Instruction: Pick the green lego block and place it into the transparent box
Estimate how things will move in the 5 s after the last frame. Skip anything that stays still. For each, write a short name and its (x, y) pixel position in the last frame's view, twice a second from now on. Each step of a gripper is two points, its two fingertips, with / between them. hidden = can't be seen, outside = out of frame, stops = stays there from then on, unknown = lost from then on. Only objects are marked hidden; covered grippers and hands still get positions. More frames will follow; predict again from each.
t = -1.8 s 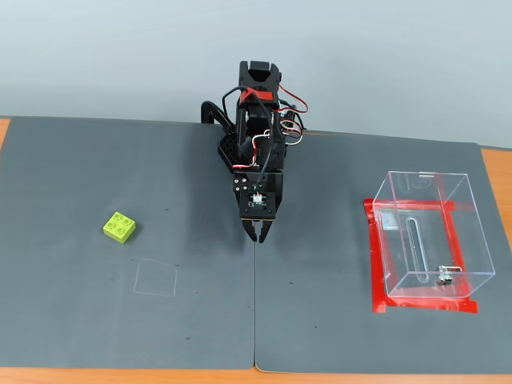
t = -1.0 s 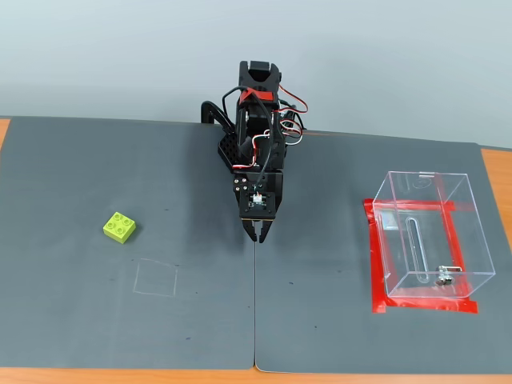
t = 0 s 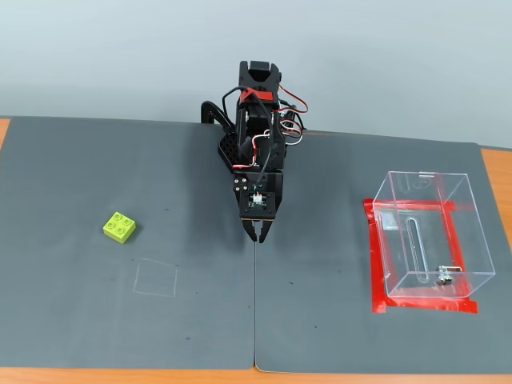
gripper: (255, 241)/(254, 241) (255, 241)/(254, 241) (255, 241)/(255, 241) (263, 235)/(263, 235) (239, 236)/(239, 236) (178, 220)/(177, 220) (131, 197)/(130, 197) (114, 204)/(93, 189) (98, 217)/(63, 192) (110, 238)/(72, 217) (118, 238)/(81, 219)

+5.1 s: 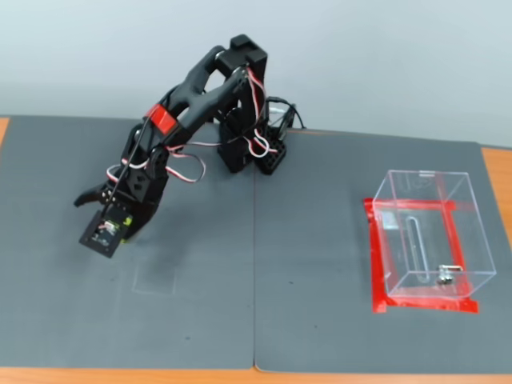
green lego block: (119, 228) (119, 228) (119, 228) (119, 228) (120, 229) hidden (198, 245) (289, 234) (367, 215) (422, 192) (429, 201)
gripper: (120, 241)/(83, 222) (126, 243)/(89, 226) (123, 239)/(87, 221) (123, 240)/(96, 227) (123, 240)/(110, 234) (130, 248)/(116, 242) (189, 257)/(172, 253) (294, 249)/(280, 252) (383, 213)/(377, 220) (427, 193)/(426, 202) (438, 202)/(439, 212)

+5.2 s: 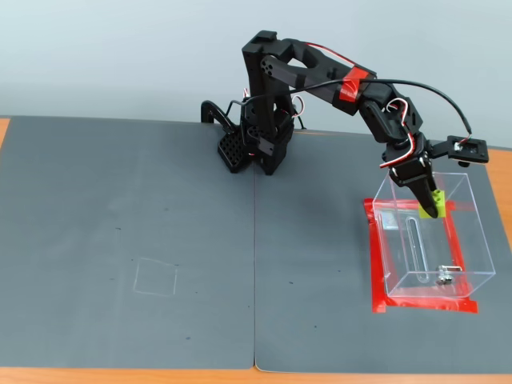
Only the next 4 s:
green lego block: (432, 204) (416, 260) (432, 267) stops
gripper: (438, 203)/(439, 212) (439, 202)/(440, 218) (439, 202)/(440, 218) (434, 201)/(434, 201) (368, 215)/(368, 215) (299, 227)/(298, 227) (262, 238)/(261, 238) (259, 245)/(258, 245) (250, 241)/(250, 241)

